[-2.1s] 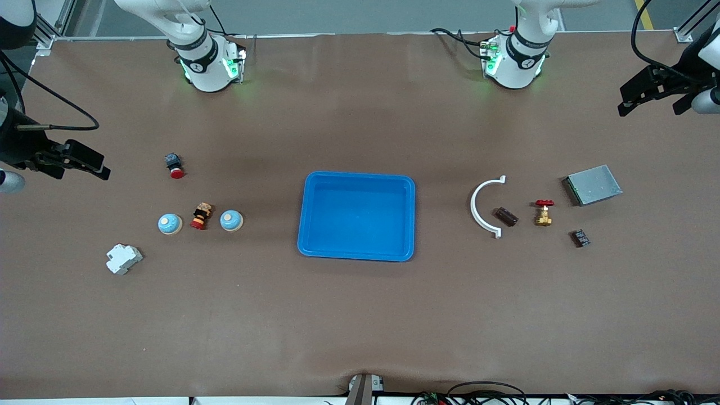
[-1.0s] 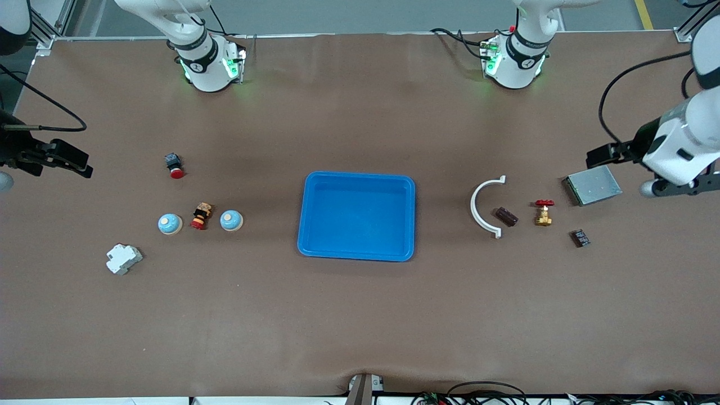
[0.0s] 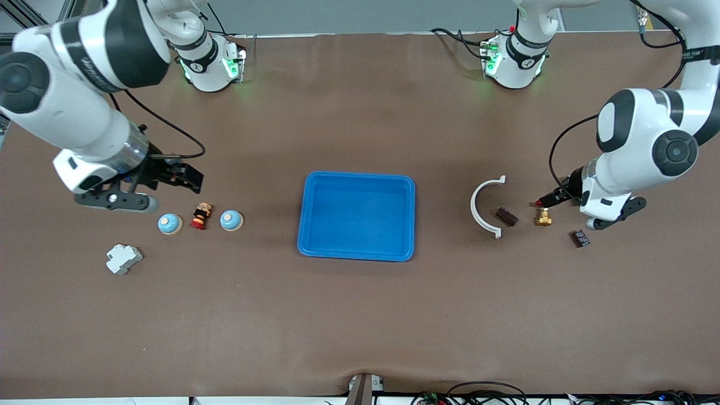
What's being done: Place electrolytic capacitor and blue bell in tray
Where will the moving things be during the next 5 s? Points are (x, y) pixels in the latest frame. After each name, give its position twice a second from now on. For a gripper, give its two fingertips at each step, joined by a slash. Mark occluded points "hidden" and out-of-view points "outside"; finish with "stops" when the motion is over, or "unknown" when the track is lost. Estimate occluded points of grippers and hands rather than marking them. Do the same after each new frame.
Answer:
blue bell: (232, 220) (232, 220) (232, 220) (232, 220) (232, 220) (232, 220) (232, 220) (232, 220) (232, 220) (235, 219) (262, 209)
dark brown cylindrical capacitor: (506, 216) (506, 216) (506, 216) (506, 216) (506, 216) (507, 216) (515, 220) (508, 209) (489, 210) (464, 212) (437, 207)
robot's left gripper: (544, 202)/(572, 186) (524, 214)/(549, 198) (510, 223)/(531, 203) (507, 224)/(524, 206) (504, 224)/(519, 210) (508, 223)/(514, 216) (515, 229)/(522, 221) (510, 218)/(518, 211) (491, 220)/(499, 212) (466, 222)/(472, 213) (423, 208)/(428, 199)
robot's right gripper: (159, 186)/(199, 189) (203, 201)/(238, 203) (212, 213)/(245, 213) (204, 219)/(235, 211) (193, 232)/(221, 216) (209, 226)/(235, 210) (217, 225)/(242, 209) (219, 227)/(244, 211) (221, 228)/(244, 212) (224, 226)/(241, 215) (241, 210)/(260, 203)

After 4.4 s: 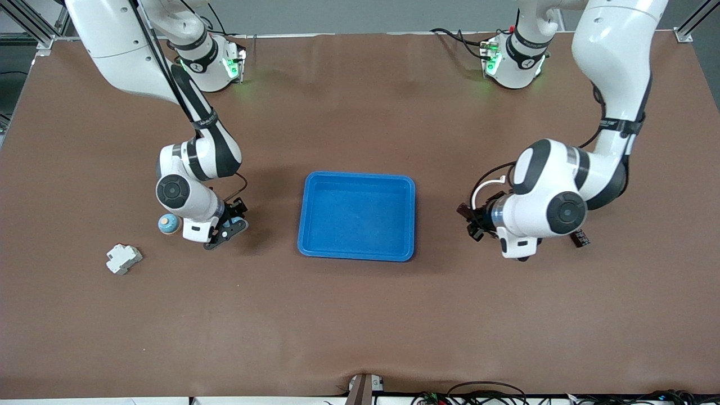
blue bell: (232, 220) (259, 210) (286, 200) (310, 192) (318, 195) (327, 198) stops
dark brown cylindrical capacitor: (467, 213) (440, 208) (413, 203) (392, 199) stops
robot's left gripper: (469, 221)/(476, 212) (428, 210)/(433, 201) (394, 204)/(398, 195) (394, 205)/(399, 195) (420, 225)/(433, 197) (491, 237)/(510, 209) (526, 241)/(552, 218) (564, 239)/(593, 224) (573, 247)/(598, 231) (570, 245)/(594, 231) (572, 241)/(587, 233)
robot's right gripper: (224, 226)/(241, 215) (237, 212)/(256, 204) (268, 195)/(289, 192) (302, 183)/(323, 182) (312, 190)/(332, 190) (317, 196)/(336, 196) (323, 196)/(342, 195) (316, 194)/(345, 193) (262, 178)/(294, 171) (187, 170)/(221, 156) (138, 194)/(168, 174)

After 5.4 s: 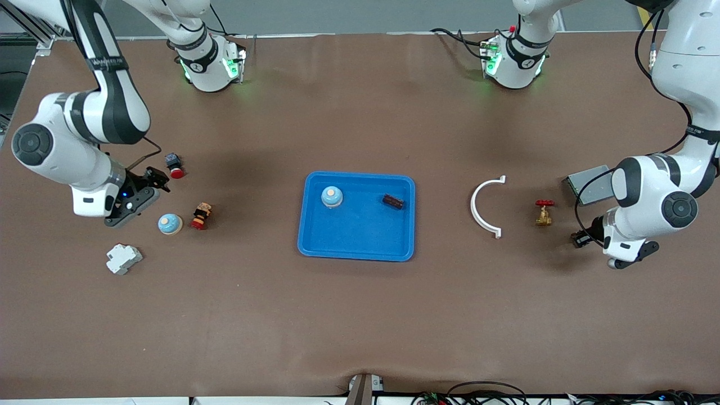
black electrolytic capacitor: (581, 239) (526, 237) (471, 236) (416, 235) (387, 232) (387, 234) (389, 234) stops
robot's left gripper: (575, 240)/(583, 235) (561, 245)/(570, 240) (488, 242)/(496, 235) (413, 234)/(421, 225) (386, 230)/(392, 222) (386, 232)/(393, 224) (384, 238)/(395, 223) (418, 258)/(438, 233) (495, 257)/(524, 234) (550, 239)/(585, 220) (611, 206)/(652, 196)
robot's right gripper: (140, 211)/(167, 190) (144, 227)/(168, 205) (150, 237)/(172, 214) (154, 236)/(174, 214) (156, 234)/(176, 211) (159, 232)/(178, 210) (162, 231)/(180, 209) (161, 229)/(180, 208) (164, 227)/(177, 212) (160, 226)/(174, 211) (162, 219)/(181, 205)

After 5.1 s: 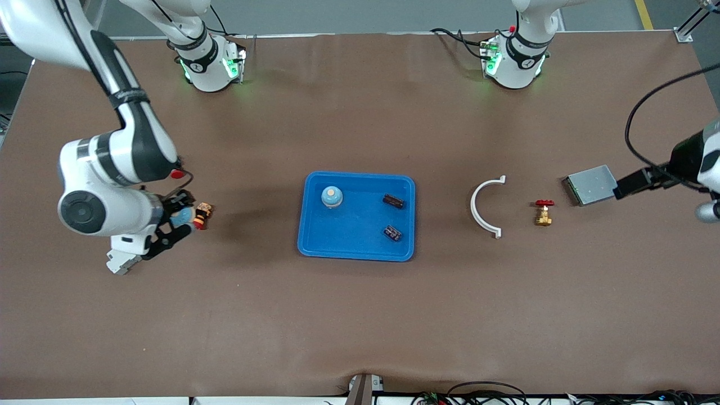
blue bell: (182, 217) (240, 219) (293, 221) (313, 223) (321, 226) (323, 226) (325, 226) stops
robot's left gripper: (617, 197)/(659, 187) (612, 161)/(658, 153) (617, 140)/(662, 131) (613, 137)/(659, 128) (607, 135)/(652, 128) (611, 122)/(657, 114) (610, 111)/(658, 104) (602, 111)/(650, 105) stops
robot's right gripper: (169, 217)/(189, 203) (242, 203)/(266, 197) (283, 215)/(306, 211) (305, 218)/(327, 214) (311, 221)/(332, 217) (312, 222)/(332, 218) (316, 222)/(336, 218) (318, 219)/(338, 215) (314, 220)/(341, 215) (307, 212)/(336, 206) (292, 190)/(325, 184)

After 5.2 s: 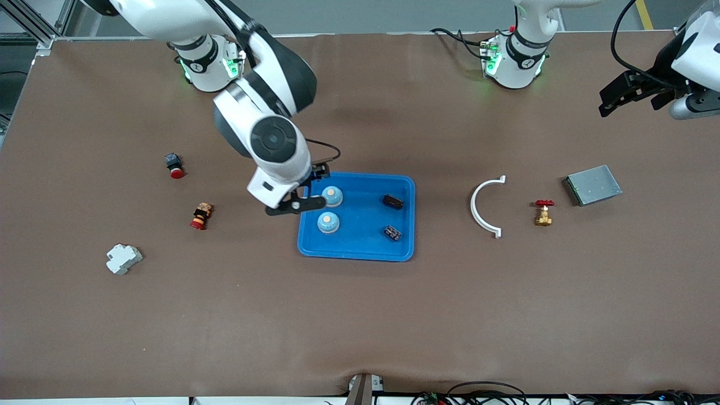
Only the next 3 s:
robot's left gripper: (602, 113)/(650, 107) (589, 117)/(637, 113) (594, 120)/(642, 116) (595, 129)/(643, 125) (602, 124)/(651, 121) stops
robot's right gripper: (282, 182)/(317, 177) (208, 165)/(249, 166) (134, 139)/(179, 141) (94, 132)/(138, 137) (56, 137)/(99, 143) stops

